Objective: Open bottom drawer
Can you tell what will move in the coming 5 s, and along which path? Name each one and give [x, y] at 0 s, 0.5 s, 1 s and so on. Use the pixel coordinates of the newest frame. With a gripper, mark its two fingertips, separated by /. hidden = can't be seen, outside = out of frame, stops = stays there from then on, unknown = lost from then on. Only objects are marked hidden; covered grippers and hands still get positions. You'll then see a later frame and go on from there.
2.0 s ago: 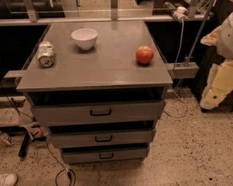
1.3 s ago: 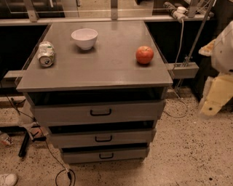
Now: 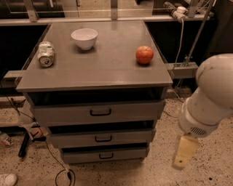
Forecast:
robot gripper with yellow fingers: [178, 168]/[183, 108] [153, 180]/[159, 127] [140, 184]/[147, 137] [133, 185]/[141, 142] [127, 185]/[136, 149] [125, 185]/[135, 149] [121, 185]/[132, 150] [118, 184]/[132, 150] [118, 184]/[133, 150] [120, 180]/[134, 149] [121, 178]/[135, 148]

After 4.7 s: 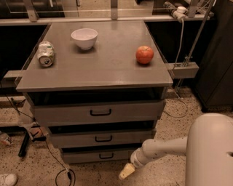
robot gripper with yellow fingers: [121, 178]/[135, 148] [121, 178]/[135, 148] [119, 178]/[135, 149] [119, 173]/[135, 148] [119, 170]/[136, 146] [119, 167]/[136, 144] [118, 166]/[134, 144] [117, 165]/[133, 144] [117, 166]/[132, 143] [116, 167]/[132, 144] [116, 168]/[131, 145]

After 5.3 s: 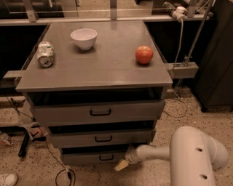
grey drawer with black handle: [105, 155] [105, 156] [105, 156] [105, 157] [106, 158] [106, 159] [106, 160] [106, 161] [106, 162] [106, 165] [106, 167]
robot gripper with yellow fingers: [116, 169]/[131, 145] [116, 171]/[131, 146] [116, 172]/[131, 147] [116, 174]/[131, 149] [117, 176]/[132, 150] [117, 177]/[132, 152] [118, 179]/[132, 154] [119, 182]/[134, 156] [120, 185]/[135, 159] [122, 185]/[138, 164] [124, 185]/[140, 168]

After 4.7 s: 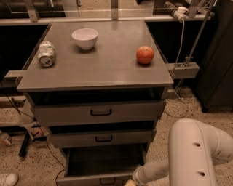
grey drawer with black handle: [106, 166] [106, 167] [106, 169] [106, 170] stops
robot gripper with yellow fingers: [123, 185]/[139, 166] [124, 185]/[140, 170] [126, 185]/[141, 173] [127, 185]/[143, 175] [129, 185]/[144, 178] [131, 185]/[145, 179] [131, 185]/[146, 181] stops

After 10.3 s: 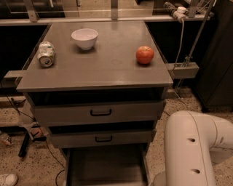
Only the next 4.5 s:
robot gripper with yellow fingers: outside outside [127, 185]/[142, 177] [127, 185]/[142, 177] [127, 185]/[142, 177] [126, 185]/[141, 175] [125, 185]/[141, 173] [124, 185]/[140, 172] [123, 185]/[140, 171] [122, 185]/[139, 171]

